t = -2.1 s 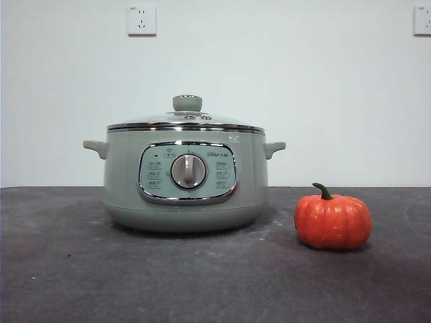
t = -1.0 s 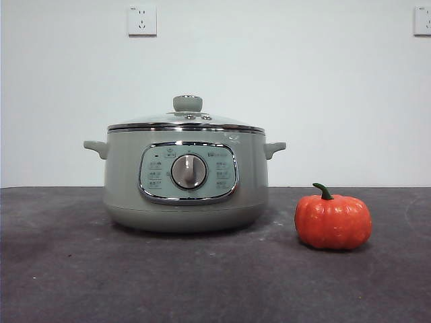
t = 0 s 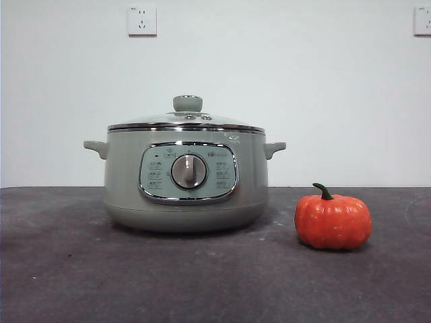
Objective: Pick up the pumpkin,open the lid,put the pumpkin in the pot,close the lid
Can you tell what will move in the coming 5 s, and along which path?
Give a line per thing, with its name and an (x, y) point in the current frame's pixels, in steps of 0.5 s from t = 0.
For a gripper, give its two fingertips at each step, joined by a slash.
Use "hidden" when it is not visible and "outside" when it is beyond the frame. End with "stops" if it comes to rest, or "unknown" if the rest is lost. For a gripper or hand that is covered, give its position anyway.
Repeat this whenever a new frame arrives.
orange toy pumpkin: (333, 221) (333, 221) (333, 221) (335, 221) (339, 168) (374, 39) (391, 11) (391, 11) (390, 9) (326, 29) (220, 66)
left gripper: outside outside outside outside outside (110, 31)/(144, 16) (170, 100)/(207, 88) (174, 111)/(208, 105) (175, 109)/(200, 106) outside outside
right gripper: outside (357, 20)/(411, 65) (307, 174)/(363, 186) (305, 221)/(367, 214) (313, 166)/(372, 159) (341, 37)/(407, 45) outside outside outside outside (197, 57)/(239, 73)

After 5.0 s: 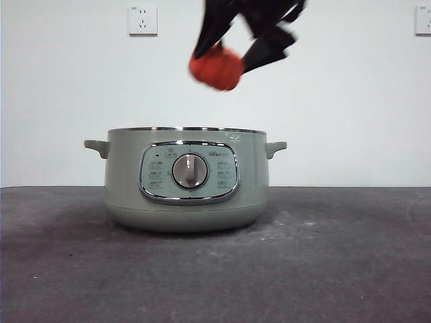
glass pot lid with green knob: hidden hidden hidden hidden (154, 51) (178, 94) (185, 113) (187, 118) stops
left gripper: outside outside outside outside outside (166, 82)/(191, 78) (174, 105)/(199, 102) (177, 111)/(201, 108) (172, 102)/(200, 97) (158, 76)/(196, 63) outside
right gripper: (197, 57)/(239, 73) (180, 155)/(220, 161) (175, 153)/(227, 158) (205, 53)/(256, 57) outside outside outside outside outside outside outside

